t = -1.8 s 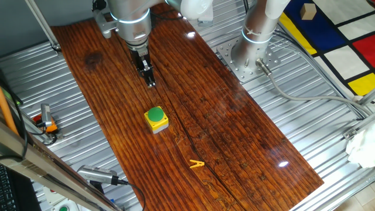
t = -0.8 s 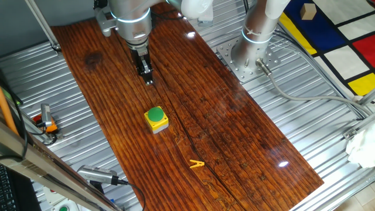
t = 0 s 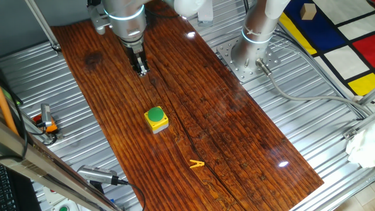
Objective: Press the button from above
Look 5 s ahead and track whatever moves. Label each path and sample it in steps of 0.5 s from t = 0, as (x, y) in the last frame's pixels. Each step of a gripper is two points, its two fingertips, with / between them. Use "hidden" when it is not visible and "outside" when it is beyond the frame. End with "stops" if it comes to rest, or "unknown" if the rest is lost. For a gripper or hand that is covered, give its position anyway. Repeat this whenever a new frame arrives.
gripper: (142, 76)/(142, 75) (140, 73)/(140, 73) (132, 67)/(132, 67) (130, 67)/(130, 67) (127, 71)/(127, 71) (125, 74)/(125, 74) (129, 84)/(129, 84) (132, 92)/(132, 92) (133, 94)/(133, 94) (134, 96)/(133, 93) (136, 101)/(134, 91)

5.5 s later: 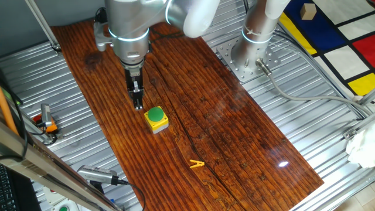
gripper: (138, 108)/(133, 88) (139, 110)/(134, 89) (143, 111)/(139, 93) (147, 109)/(142, 93) (150, 108)/(146, 92) (151, 111)/(146, 95) (151, 110)/(147, 94) (151, 111)/(147, 95) (151, 112)/(147, 96) stops

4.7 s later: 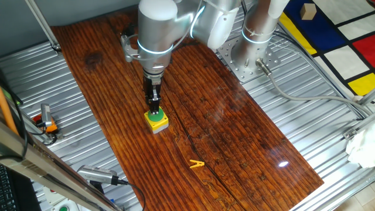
gripper: (152, 114)/(148, 98) (153, 114)/(148, 98) (153, 115)/(149, 99) (151, 114)/(145, 98) (149, 108)/(143, 91) (147, 101)/(143, 91) (143, 90)/(141, 86) (139, 79)/(139, 79) (141, 75)/(141, 75) (140, 71)/(140, 71) (144, 69)/(144, 69)

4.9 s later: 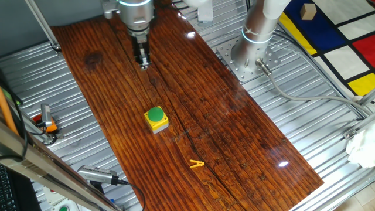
gripper: (143, 69)/(143, 69) (146, 73)/(146, 73) (150, 77)/(150, 77) (152, 81)/(152, 81) (154, 84)/(154, 84) (155, 83)/(155, 83) (158, 73)/(158, 73) (160, 71)/(160, 71) (160, 75)/(160, 75) stops

